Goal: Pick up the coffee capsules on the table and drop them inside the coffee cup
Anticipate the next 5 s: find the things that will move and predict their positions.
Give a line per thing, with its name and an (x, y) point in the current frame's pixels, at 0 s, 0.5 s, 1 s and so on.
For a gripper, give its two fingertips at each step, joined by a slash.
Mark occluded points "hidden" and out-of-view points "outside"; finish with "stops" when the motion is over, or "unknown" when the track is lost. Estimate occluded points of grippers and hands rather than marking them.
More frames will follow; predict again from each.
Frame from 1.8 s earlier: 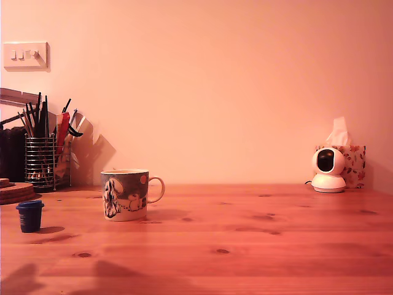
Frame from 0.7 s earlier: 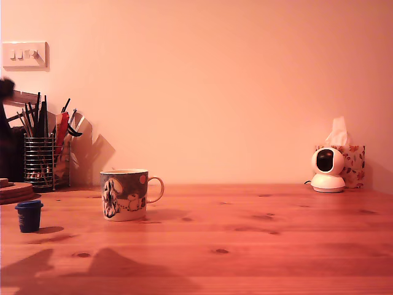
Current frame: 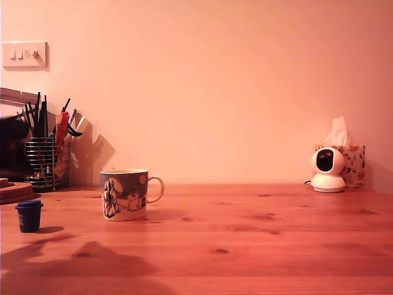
blue coffee capsule: (29, 216) (29, 216) (29, 216) (29, 216) (29, 216) (29, 216) (29, 216) (29, 216) (30, 215) (35, 202) (43, 174)
gripper: outside/(31, 170) outside/(35, 196) outside/(35, 215) (1, 233)/(37, 230) (16, 227)/(49, 225) (20, 217)/(52, 216) (20, 225)/(49, 224) (28, 225)/(47, 224) (31, 225)/(44, 224) (39, 214)/(52, 213) (43, 189)/(55, 186)

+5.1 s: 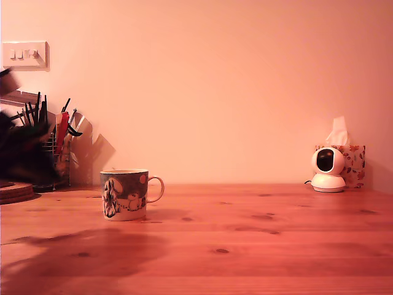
blue coffee capsule: (45, 169) (75, 131) (96, 111) (117, 128) (120, 144) (117, 151) (115, 158) (114, 161) hidden hidden hidden
gripper: (48, 184)/(60, 181) (79, 144)/(90, 141) (101, 111)/(110, 108) (123, 138)/(132, 135) (118, 168)/(128, 166) (116, 170)/(126, 169) (115, 171)/(125, 170) (114, 169)/(127, 167) (110, 169)/(131, 166) (114, 168)/(132, 166) (122, 124)/(122, 124)

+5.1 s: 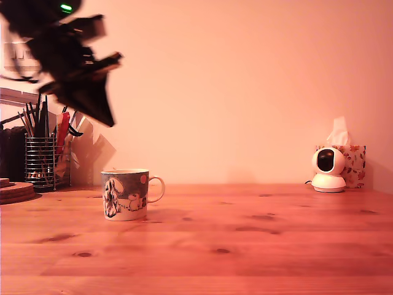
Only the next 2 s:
gripper: (113, 125)/(113, 125) (55, 96)/(55, 96) outside outside unknown

